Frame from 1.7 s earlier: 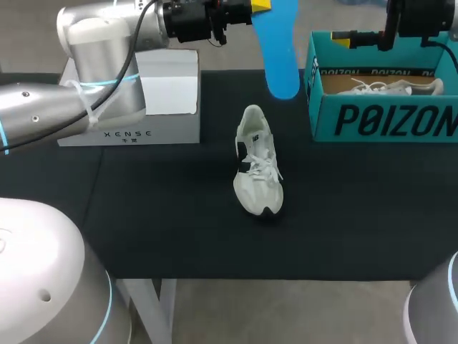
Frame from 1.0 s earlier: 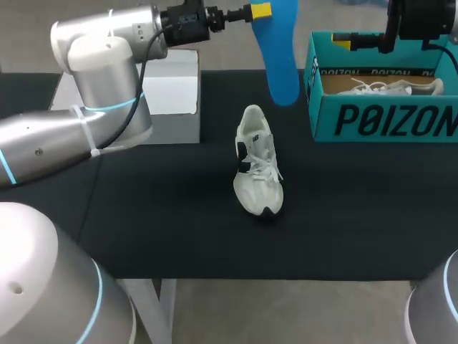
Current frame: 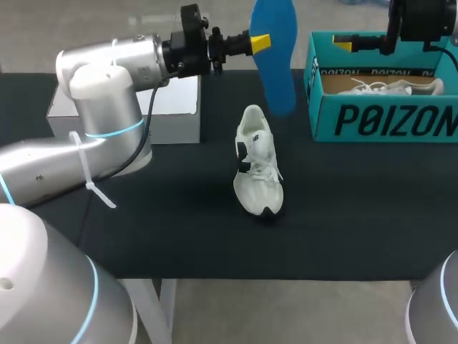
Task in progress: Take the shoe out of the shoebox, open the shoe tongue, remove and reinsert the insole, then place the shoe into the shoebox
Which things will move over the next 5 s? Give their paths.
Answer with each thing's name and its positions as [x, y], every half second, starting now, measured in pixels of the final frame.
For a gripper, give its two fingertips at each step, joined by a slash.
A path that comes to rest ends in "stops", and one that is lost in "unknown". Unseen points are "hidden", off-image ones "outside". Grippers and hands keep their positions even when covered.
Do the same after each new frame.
black and blue insole: [276, 50] [279, 56] [284, 58] [289, 57] [288, 56] [287, 52] [283, 45] [281, 38] [284, 30] stops
left gripper: [270, 40]/[270, 44] [272, 37]/[271, 40] [274, 34]/[273, 37] [276, 33]/[275, 36] [276, 32]/[275, 35] [276, 25]/[275, 29] [275, 19]/[274, 22] [275, 20]/[275, 24] [279, 29]/[278, 27] [281, 33]/[278, 25] [281, 32]/[278, 38]

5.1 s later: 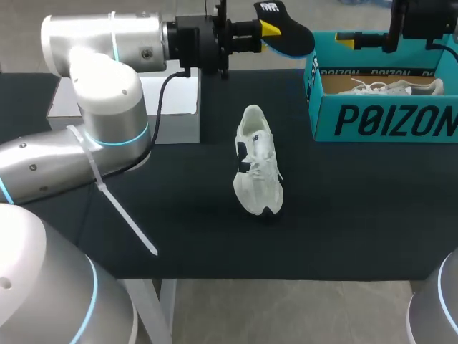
black and blue insole: [287, 32] [291, 34] [288, 28] [297, 27] [306, 26] [312, 24] [314, 21] [320, 17] [328, 14] stops
left gripper: [281, 32]/[278, 40] [286, 38]/[283, 43] [283, 32]/[281, 37] [292, 31]/[290, 36] [302, 30]/[299, 35] [308, 29]/[306, 33] [310, 27]/[307, 32] [305, 17]/[300, 38] [277, 9]/[269, 48] [246, 30]/[232, 69] [219, 29]/[203, 69]
right gripper: [338, 0]/[336, 38] [338, 0]/[336, 39] [337, 0]/[335, 40] [329, 6]/[329, 37] [322, 13]/[322, 35] [317, 17]/[318, 32] [317, 20]/[318, 28] [323, 18]/[324, 23] [331, 15]/[333, 20] [333, 10]/[335, 15] [332, 7]/[333, 11]

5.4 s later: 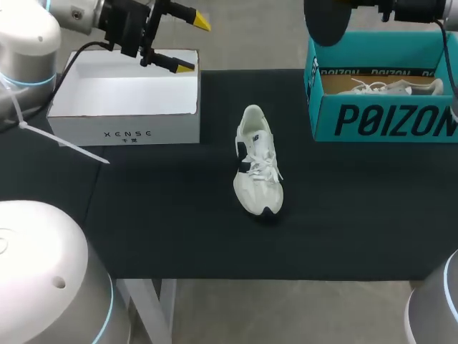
black and blue insole: [327, 7] [321, 3] [319, 4] [307, 14] [284, 36] [279, 41] [276, 39] [270, 45] [265, 56] [261, 69] [259, 75]
right gripper: [331, 0]/[333, 0] [324, 0]/[326, 0] [322, 0]/[323, 1] [309, 8]/[310, 13] [287, 43]/[288, 47] [282, 51]/[283, 55] [280, 49]/[280, 53] [273, 56]/[274, 60] [268, 68]/[268, 73] [263, 82]/[264, 86] [261, 88]/[262, 91]

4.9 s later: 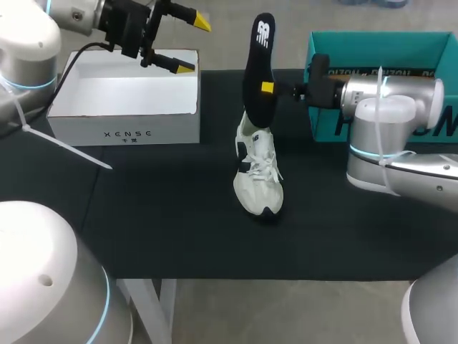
black and blue insole: [260, 74] [257, 78] [254, 83] [250, 87] [252, 93] [254, 90] [256, 86] [258, 79] [262, 72] [260, 79] [257, 89]
right gripper: [262, 87]/[263, 90] [259, 91]/[260, 94] [256, 95]/[256, 98] [253, 99]/[253, 102] [254, 104]/[255, 108] [256, 102]/[257, 106] [257, 99]/[258, 103] [260, 95]/[261, 99] [264, 87]/[265, 90] [262, 92]/[263, 96] [258, 102]/[259, 106]

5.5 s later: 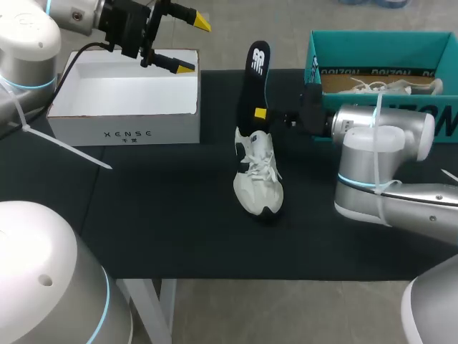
black and blue insole: [253, 100] [254, 111] [257, 116] [260, 116] [260, 115] [259, 120] [257, 126] [257, 128] [258, 128] [258, 131] [259, 135]
right gripper: [255, 112]/[255, 115] [255, 123]/[256, 126] [258, 126]/[259, 129] [262, 122]/[263, 126] [267, 114]/[266, 120] [266, 119]/[265, 124] [264, 127]/[264, 131] [265, 120]/[264, 125] [267, 112]/[266, 118] [263, 118]/[264, 122] [263, 124]/[263, 127]

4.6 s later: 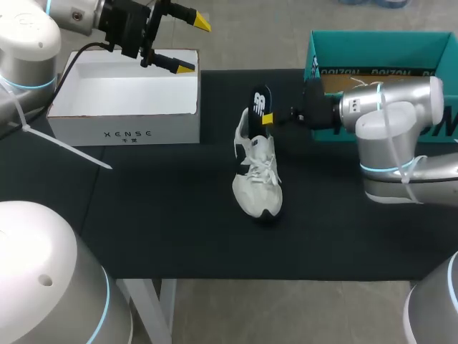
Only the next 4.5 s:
black and blue insole: [258, 132] [260, 136] [260, 136] [261, 135] [261, 135] [263, 127] [265, 121] [266, 115] [263, 113] [263, 105]
right gripper: [263, 120]/[263, 123] [263, 125]/[263, 128] [263, 125]/[264, 128] [263, 124]/[264, 127] [263, 124]/[264, 127] [268, 113]/[269, 117] [273, 105]/[273, 108] [276, 97]/[276, 101] [270, 95]/[271, 99] [271, 85]/[272, 89]

